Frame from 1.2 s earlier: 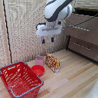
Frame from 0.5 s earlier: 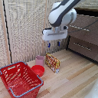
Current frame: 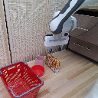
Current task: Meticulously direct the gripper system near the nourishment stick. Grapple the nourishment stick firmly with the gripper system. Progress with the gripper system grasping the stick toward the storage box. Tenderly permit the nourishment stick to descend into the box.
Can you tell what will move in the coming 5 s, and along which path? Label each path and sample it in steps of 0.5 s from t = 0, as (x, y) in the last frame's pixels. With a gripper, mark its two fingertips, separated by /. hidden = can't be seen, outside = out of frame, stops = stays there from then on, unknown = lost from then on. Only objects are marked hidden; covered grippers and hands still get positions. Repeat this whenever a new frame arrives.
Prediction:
yellow and red snack box: (53, 63) (53, 63) (53, 63) (53, 63) (53, 60) (54, 51) (54, 41) (45, 38) (36, 37) (26, 42) (19, 54)
gripper: (60, 50)/(52, 51) (58, 55)/(50, 56) (56, 59)/(48, 60) (55, 60)/(48, 61) (54, 58)/(51, 59) (56, 48)/(54, 48) (53, 38)/(51, 39) (45, 35)/(43, 35) (35, 34)/(33, 34) (26, 36)/(23, 36) (18, 48)/(14, 49)

